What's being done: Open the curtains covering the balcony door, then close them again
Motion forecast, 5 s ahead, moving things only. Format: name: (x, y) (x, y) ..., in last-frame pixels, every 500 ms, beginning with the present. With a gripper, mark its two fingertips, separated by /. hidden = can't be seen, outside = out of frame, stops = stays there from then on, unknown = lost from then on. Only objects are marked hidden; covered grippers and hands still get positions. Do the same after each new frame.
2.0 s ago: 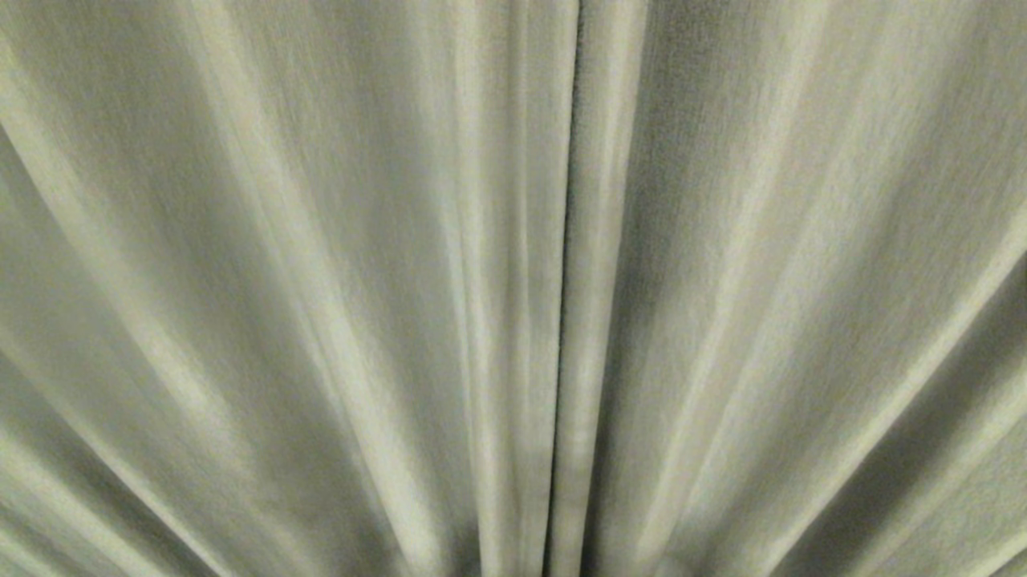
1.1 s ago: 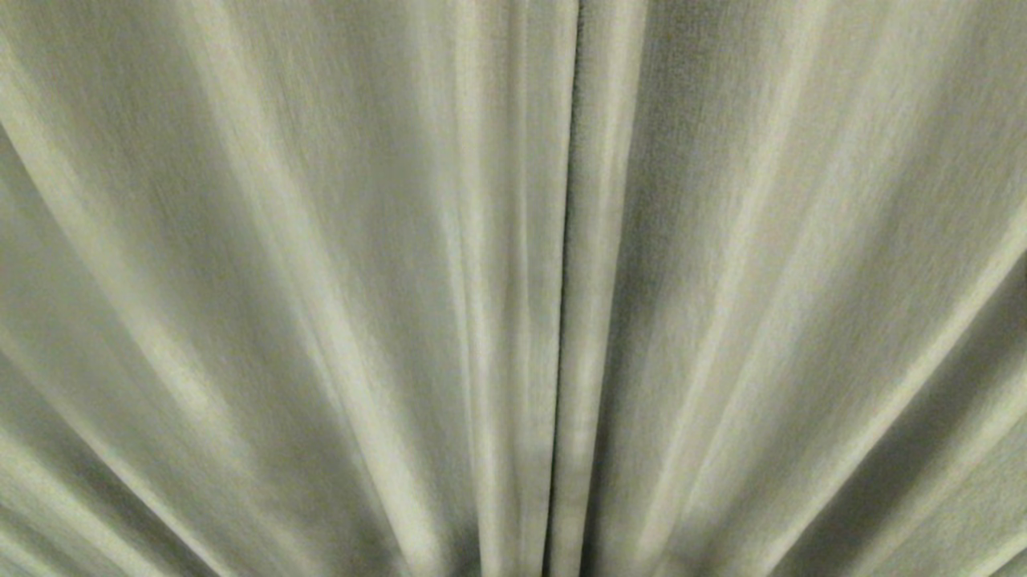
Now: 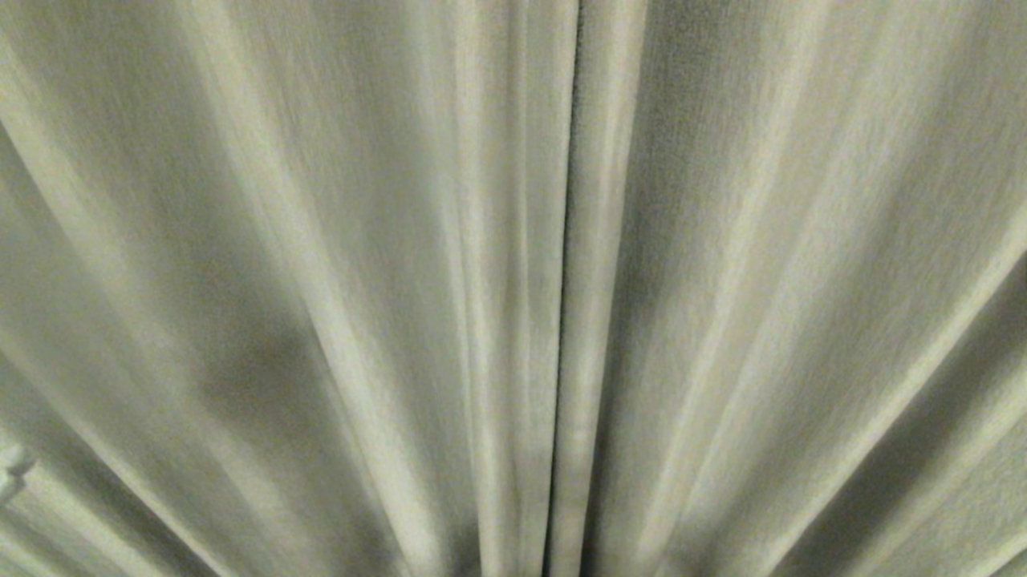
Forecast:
left gripper: (34, 463)/(27, 452) (231, 242)/(226, 230) (395, 250)/(391, 237) (470, 306)/(467, 291) (527, 321)/(482, 292) (526, 290)/(439, 257) (563, 233)/(463, 213) (595, 171)/(497, 161) (584, 165)/(508, 157) (559, 167)/(518, 161) (525, 164)/(512, 159)

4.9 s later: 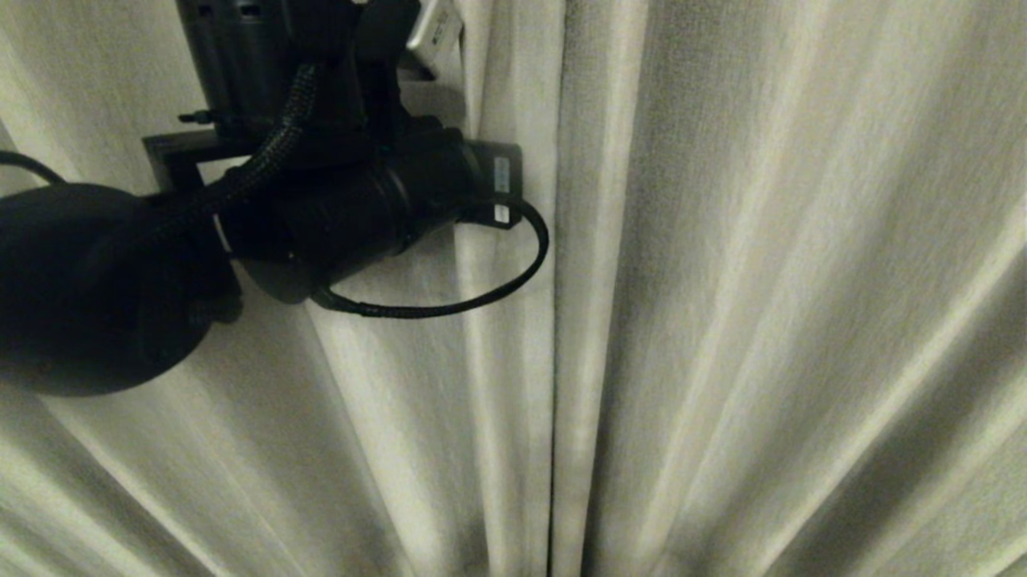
beige heavy curtain: (278, 287) (261, 291) (228, 304) (194, 316) (159, 336) (137, 364) (121, 382) (111, 384) stops
beige heavy curtain: (790, 290) (774, 287) (768, 286) (761, 286) (755, 285) (760, 285) (767, 287) (776, 291) (806, 298) (859, 319) (905, 349)
white sheer curtain: hidden hidden hidden hidden (380, 214) (362, 225) (352, 233) (350, 239) (353, 240) (364, 244) (361, 245)
white sheer curtain: hidden hidden hidden hidden hidden hidden hidden hidden (591, 160) (657, 211) (708, 234)
left gripper: (538, 167)/(523, 162) (491, 156)/(481, 151) (383, 128)/(374, 122) (271, 98)/(263, 92) (147, 79)/(139, 73) outside outside outside outside outside outside

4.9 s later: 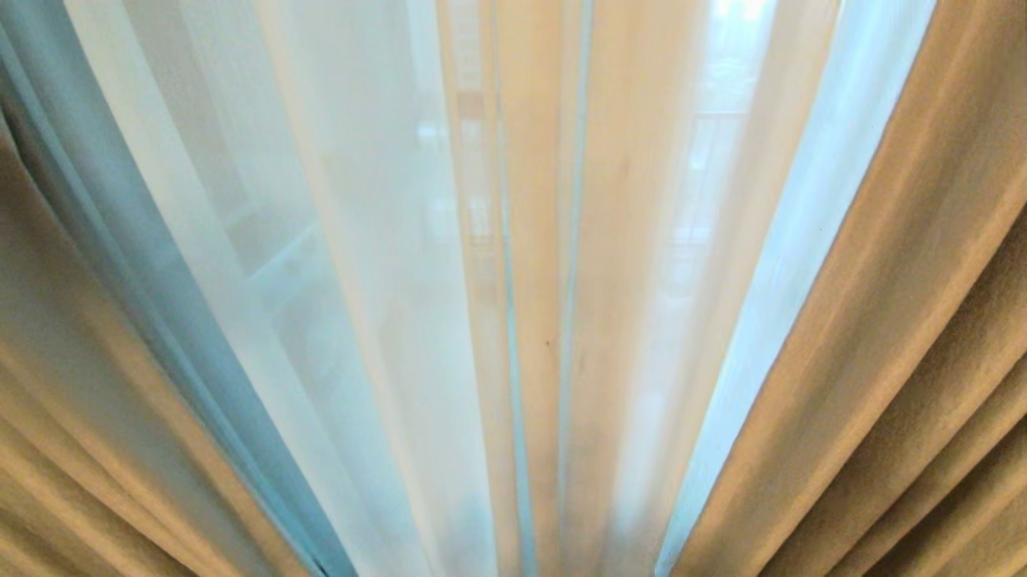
beige heavy curtain: (112, 377) (115, 378) (118, 377) (107, 407) (91, 448) (76, 489) (71, 512) (66, 518) (58, 524) (49, 532) (37, 540)
beige heavy curtain: (902, 343) (929, 387) (941, 426) (954, 467) (969, 508) (988, 538) (997, 550) (1000, 555) (1006, 560) (1014, 565) (1022, 572)
white sheer curtain: (363, 245) (354, 244) (353, 244) (335, 250) (311, 259) (297, 267) (291, 272) (289, 274) (287, 275) stops
white sheer curtain: (703, 234) (739, 237) (751, 243) (763, 257) (775, 273) (782, 282) (784, 285) stops
left gripper: outside (6, 120)/(0, 115) (13, 149)/(0, 144) (14, 208)/(0, 202) (13, 277)/(0, 270) (78, 346)/(68, 338) (136, 438)/(129, 429) outside outside outside outside

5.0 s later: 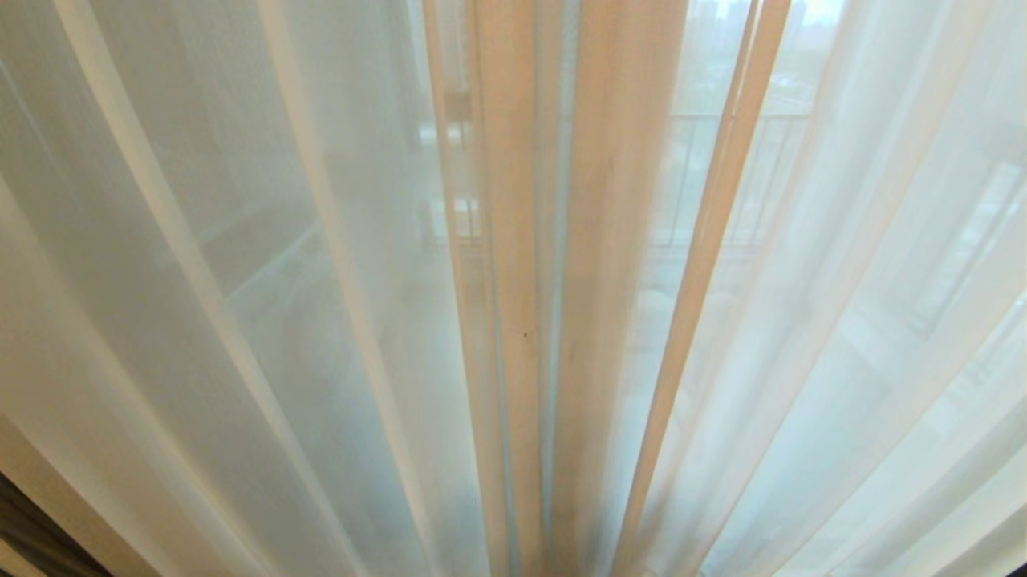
left gripper: outside outside outside outside outside outside outside outside outside (212, 329)/(207, 316) (275, 271)/(267, 258)

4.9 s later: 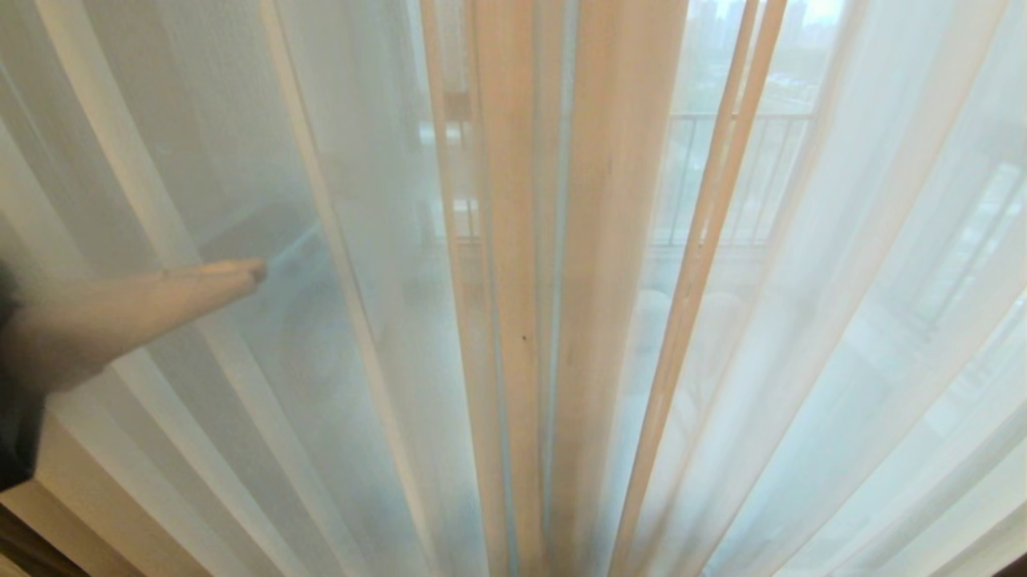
white sheer curtain: (279, 282) (279, 282) (279, 282) (279, 282) (278, 283) (277, 283) (273, 284) (270, 285) (263, 288) (242, 295) (220, 303)
left gripper: (265, 274)/(260, 263) (338, 252)/(315, 229) (449, 215)/(396, 187) (537, 162)/(458, 143) (555, 125)/(475, 116) (546, 102)/(477, 98) (532, 96)/(487, 94) (519, 89)/(506, 87) (493, 70)/(483, 67) (413, 49)/(403, 45) (325, 28)/(315, 24)

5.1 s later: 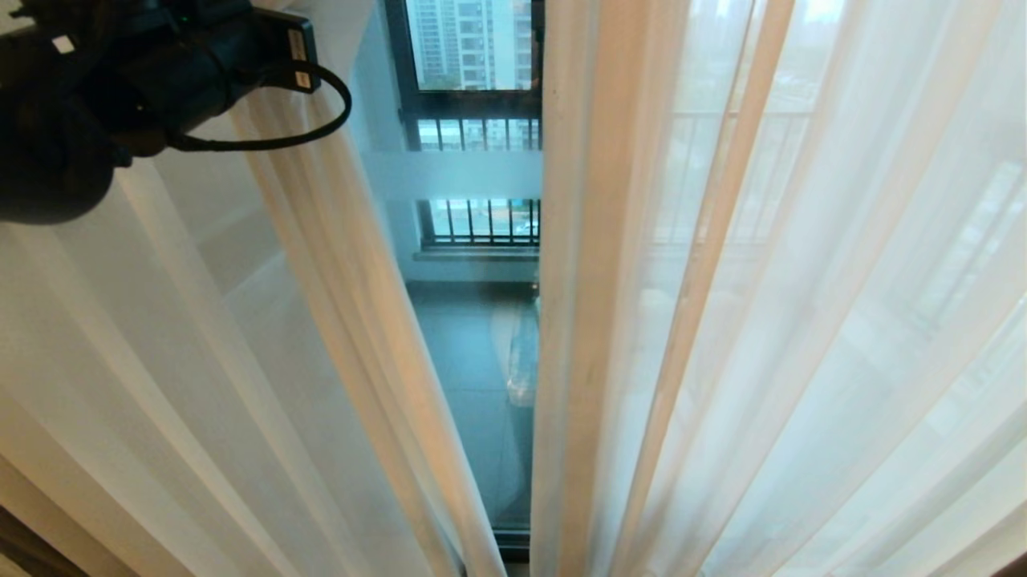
beige heavy curtain: (27, 551) (27, 551) (27, 551) (27, 551) (29, 550) (38, 543) (51, 533) (62, 522) (69, 509) (76, 494) (84, 480)
white sheer curtain: (217, 305) (200, 308) (185, 311) (179, 311) (180, 313) (188, 314) (190, 311) (187, 306) (188, 300) (196, 296) (205, 293)
white sheer curtain: (781, 288) (781, 288) (781, 288) (782, 288) (787, 290) (812, 297) (854, 312) (893, 333) (920, 361) (938, 398) (949, 445)
left gripper: (313, 26)/(303, 21) (264, 26)/(254, 22) (220, 29)/(210, 24) (208, 39)/(199, 34) (196, 40)/(187, 35) (197, 40)/(187, 35) (196, 41)/(186, 37) (196, 43)/(187, 38) (197, 44)/(188, 39) stops

